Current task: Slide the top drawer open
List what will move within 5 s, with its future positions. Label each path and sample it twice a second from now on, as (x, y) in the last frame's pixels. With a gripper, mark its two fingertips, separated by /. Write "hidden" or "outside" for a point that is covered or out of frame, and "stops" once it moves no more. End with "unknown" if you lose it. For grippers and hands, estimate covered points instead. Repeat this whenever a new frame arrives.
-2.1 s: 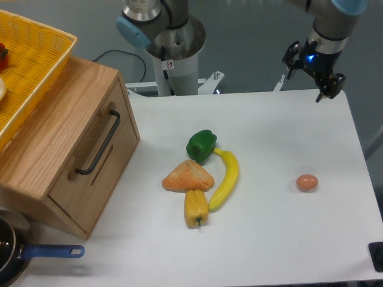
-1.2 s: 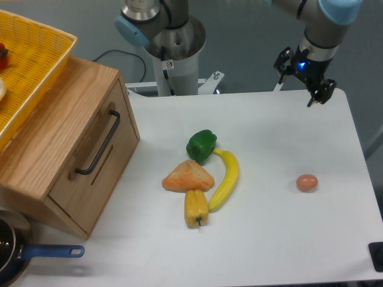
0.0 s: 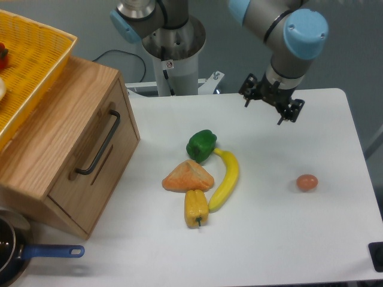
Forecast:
gripper: (279, 121)/(248, 105) (260, 126)/(227, 112) (223, 140)/(189, 129) (191, 145)/(157, 135) (170, 146)/(135, 136) (156, 148)/(120, 137) (139, 148)/(102, 136) (131, 147)/(95, 135) (135, 148)/(98, 136) (148, 148)/(111, 137) (141, 148)/(104, 137)

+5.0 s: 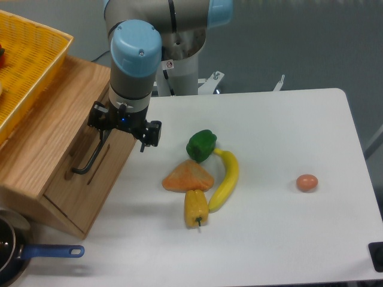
wooden drawer with black handle: (50, 138) (50, 138) (50, 138) (50, 138) (51, 139) (60, 142) (69, 145) (78, 148) (88, 152) (94, 154) (101, 157)
gripper: (141, 148)/(104, 137) (139, 149)/(102, 137) (137, 149)/(100, 138) (136, 149)/(99, 137) (140, 150)/(103, 139) (145, 152)/(109, 141) (156, 153)/(120, 143) (169, 152)/(132, 143) (180, 152)/(142, 144) (186, 156)/(149, 147) (195, 155)/(157, 148)

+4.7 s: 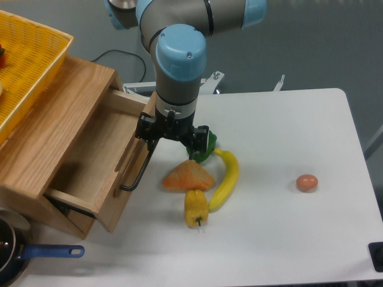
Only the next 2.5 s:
wooden drawer with black handle: (96, 155) (105, 158) (110, 160) stops
gripper: (190, 155)/(152, 147) (200, 155)/(162, 148) (206, 154)/(168, 147) (214, 154)/(176, 148) (218, 154)/(181, 148) (247, 150)/(210, 140)

